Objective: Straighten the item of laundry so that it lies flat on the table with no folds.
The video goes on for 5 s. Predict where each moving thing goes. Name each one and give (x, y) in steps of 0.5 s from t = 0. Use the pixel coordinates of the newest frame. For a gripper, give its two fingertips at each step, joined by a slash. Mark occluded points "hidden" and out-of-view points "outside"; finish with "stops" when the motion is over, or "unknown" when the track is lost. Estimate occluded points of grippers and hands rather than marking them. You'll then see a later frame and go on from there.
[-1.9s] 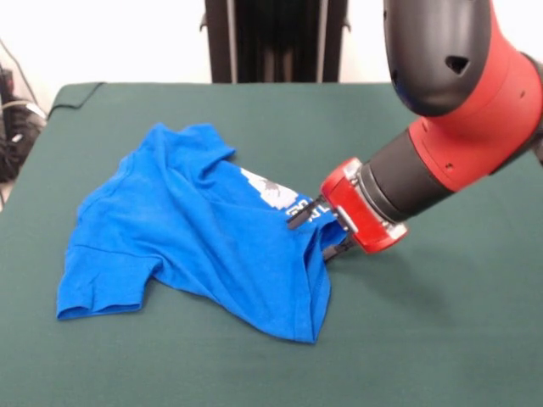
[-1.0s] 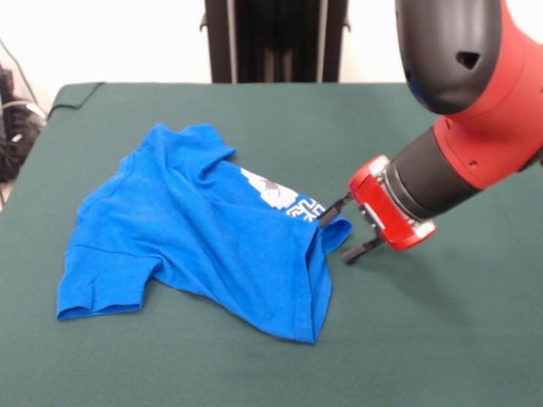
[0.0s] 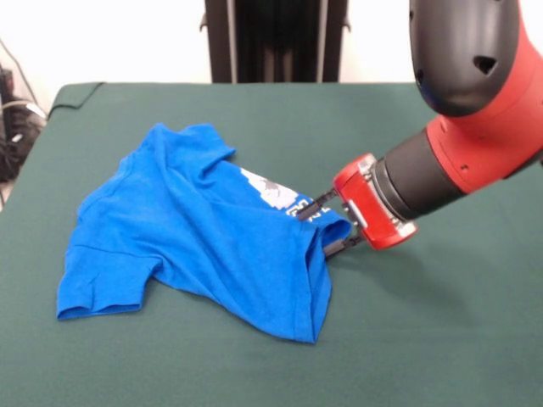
gripper: (319, 253)/(301, 224) (318, 253)/(301, 224) (318, 253)/(301, 224) (327, 246)/(310, 217) (333, 230)/(318, 200) (328, 240)/(312, 209) (328, 269)/(309, 240) (326, 269)/(307, 240) (323, 269)/(304, 240) (319, 264)/(301, 235) (308, 252)/(292, 222)

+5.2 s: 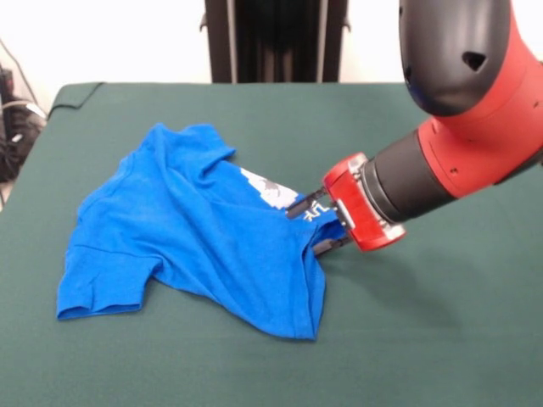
blue t-shirt: (199, 231) (197, 231) (196, 231) (195, 231) (194, 230) (192, 228) (188, 226) (188, 225) (198, 221) (204, 219) (205, 219)
gripper: (306, 252)/(290, 222) (296, 252)/(281, 222) (296, 250)/(280, 219) (292, 246)/(277, 214) (287, 245)/(272, 213) (276, 240)/(263, 209) (271, 243)/(258, 213) (272, 242)/(261, 212) (291, 225)/(282, 196) (308, 220)/(299, 191) (312, 222)/(301, 193)

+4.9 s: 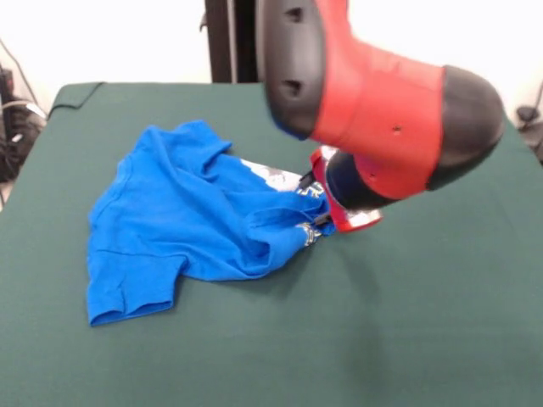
gripper: (312, 222)/(301, 193) (313, 223)/(302, 194) (312, 224)/(304, 194) (309, 225)/(302, 195) (314, 223)/(309, 192) (319, 224)/(316, 193) (334, 225)/(333, 193) (371, 212)/(368, 180) (416, 146)/(412, 112) (413, 100)/(412, 66) (382, 149)/(379, 116)

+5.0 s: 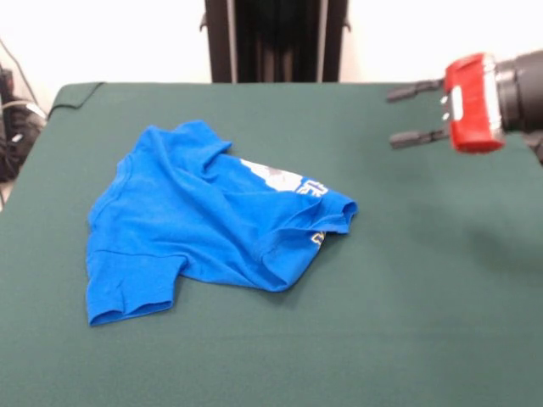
gripper: (388, 140)/(385, 107) (349, 184)/(347, 154) (330, 191)/(330, 162) (332, 193)/(331, 164) (337, 206)/(336, 177) (357, 229)/(354, 198) (382, 237)/(377, 206) (386, 238)/(382, 206) (381, 230)/(377, 199) (382, 225)/(378, 194) (367, 219)/(364, 189)

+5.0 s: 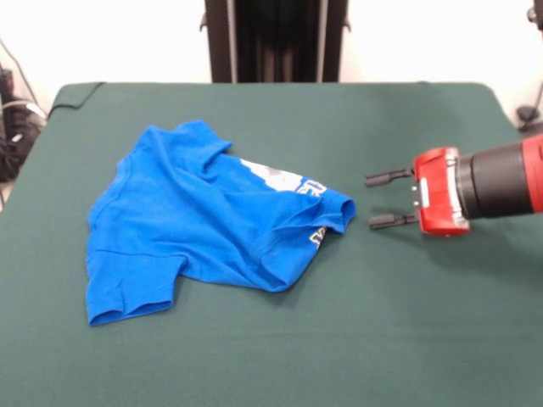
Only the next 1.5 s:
gripper: (369, 220)/(366, 189) (349, 213)/(348, 183) (333, 206)/(333, 176) (326, 205)/(326, 175)

